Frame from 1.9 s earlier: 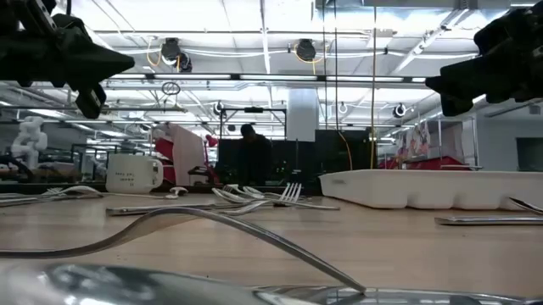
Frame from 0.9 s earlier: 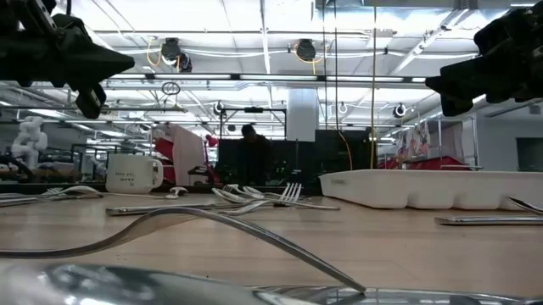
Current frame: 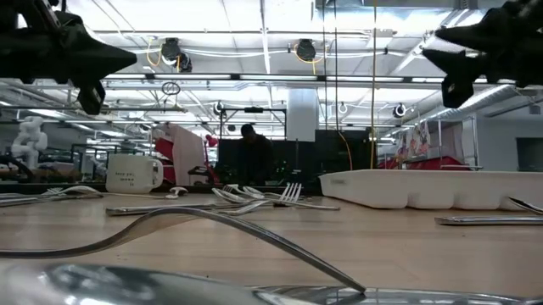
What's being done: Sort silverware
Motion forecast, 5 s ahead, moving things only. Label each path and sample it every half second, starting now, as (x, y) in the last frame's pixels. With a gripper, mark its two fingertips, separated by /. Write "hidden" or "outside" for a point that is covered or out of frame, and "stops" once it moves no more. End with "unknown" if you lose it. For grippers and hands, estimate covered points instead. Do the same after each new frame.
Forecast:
robot's left gripper: (137, 62)/(136, 61) (143, 64)/(143, 62) (143, 64)/(143, 63) (137, 29)/(137, 28) outside (142, 52)/(143, 51) (118, 105)/(130, 104) (87, 131)/(98, 135) (47, 172)/(62, 173) (55, 179)/(69, 182) (62, 186)/(75, 190)
robot's right gripper: (430, 38)/(420, 54) (417, 49)/(414, 64) (416, 52)/(414, 67) (416, 51)/(414, 65) (414, 59)/(413, 74) (411, 74)/(412, 89) (411, 77)/(411, 98) stops

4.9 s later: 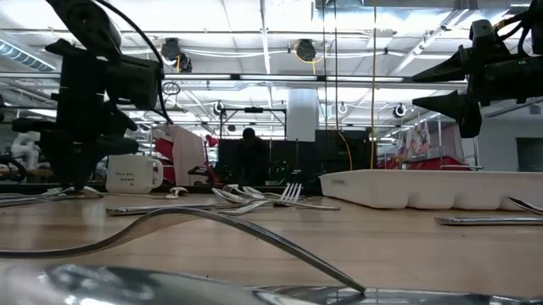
silver fork: (58, 193) (58, 193) (63, 189) (99, 176) (165, 158) (251, 138) (323, 128) (341, 149) (349, 147) (348, 152) (346, 154)
robot's left gripper: (62, 186)/(75, 190) (60, 193)/(73, 197) (69, 194)/(70, 195) (96, 182)/(97, 182) (243, 104)/(243, 103) (293, 99)/(293, 99) (329, 125)/(329, 125) (341, 149)/(341, 149) (350, 143)/(350, 143) (357, 150)/(357, 150) (360, 171)/(361, 171)

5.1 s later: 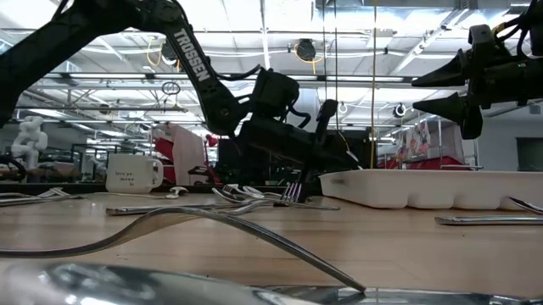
silver fork: (345, 154) (344, 156) (338, 160) (341, 161) (352, 164) hidden hidden hidden hidden hidden hidden
robot's left gripper: (360, 173)/(360, 173) (357, 176)/(358, 174) (355, 178)/(360, 166) (350, 171)/(354, 160) (363, 177)/(371, 167) (347, 183)/(356, 176) (336, 120)/(344, 111) (310, 54)/(316, 44) (246, 9)/outside (224, 7)/outside (223, 10)/(229, 2)
robot's right gripper: (411, 86)/(412, 106) (411, 86)/(412, 106) (411, 86)/(412, 106) (411, 86)/(412, 106) (411, 86)/(412, 106) (411, 86)/(412, 106) (410, 85)/(413, 101) (369, 92)/(369, 92) (341, 144)/(341, 144) (345, 170)/(345, 170) (343, 169)/(343, 169)

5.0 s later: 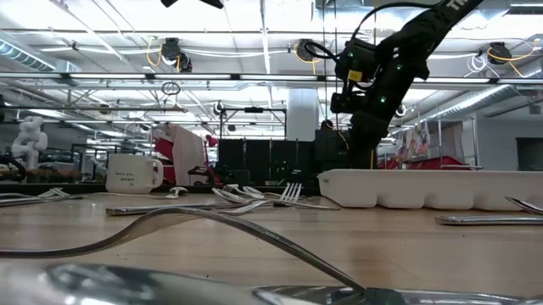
robot's right gripper: (343, 169)/(343, 169) (344, 184)/(344, 184) (323, 164)/(323, 164) (343, 172)/(343, 172) (342, 175)/(342, 175) (342, 184)/(342, 184) (331, 179)/(331, 179) (322, 171)/(322, 171) (323, 173)/(323, 173) (328, 193)/(328, 193) (324, 163)/(324, 163)

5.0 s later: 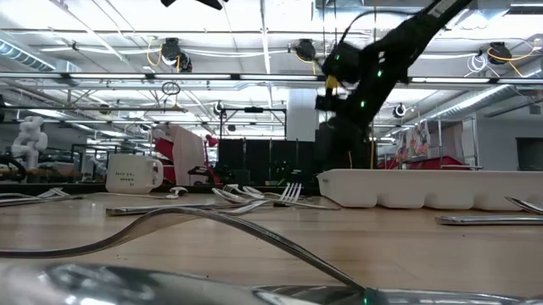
robot's left gripper: (222, 11)/(228, 4) (234, 70)/(240, 66) (244, 137)/(244, 137) (239, 165)/(235, 167) (237, 184)/(230, 186) (237, 187)/(230, 189) (235, 190)/(227, 192) (234, 192)/(234, 192) (234, 185)/(234, 185) (243, 176)/(242, 176) (241, 177)/(238, 178)
robot's right gripper: (324, 163)/(324, 163) (348, 90)/(349, 91) (369, 76)/(371, 80) (378, 77)/(378, 82) (378, 75)/(379, 81) (377, 75)/(378, 80) (378, 75)/(378, 80) (377, 75)/(378, 81) (374, 72)/(375, 78) (374, 68)/(375, 76) (375, 66)/(374, 74)

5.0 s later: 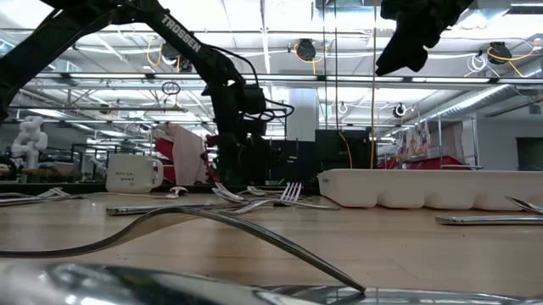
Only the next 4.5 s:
silver fork: (241, 193) (244, 194) (244, 194) (243, 194) (246, 183) (278, 151) (327, 108) (336, 128) (344, 147) (350, 163)
robot's left gripper: (241, 177)/(238, 178) (244, 192)/(241, 193) (246, 190)/(243, 192) (248, 200)/(244, 202) (244, 189)/(243, 189) (274, 149)/(273, 149) (340, 117)/(340, 118) (360, 152)/(359, 153) (367, 172)/(365, 173) (364, 176)/(357, 180)
robot's right gripper: (375, 66)/(374, 74) (374, 65)/(373, 73) (374, 66)/(373, 73) (373, 66)/(372, 73) (372, 68)/(372, 74) (385, 37)/(385, 46) (395, 19)/(395, 30) stops

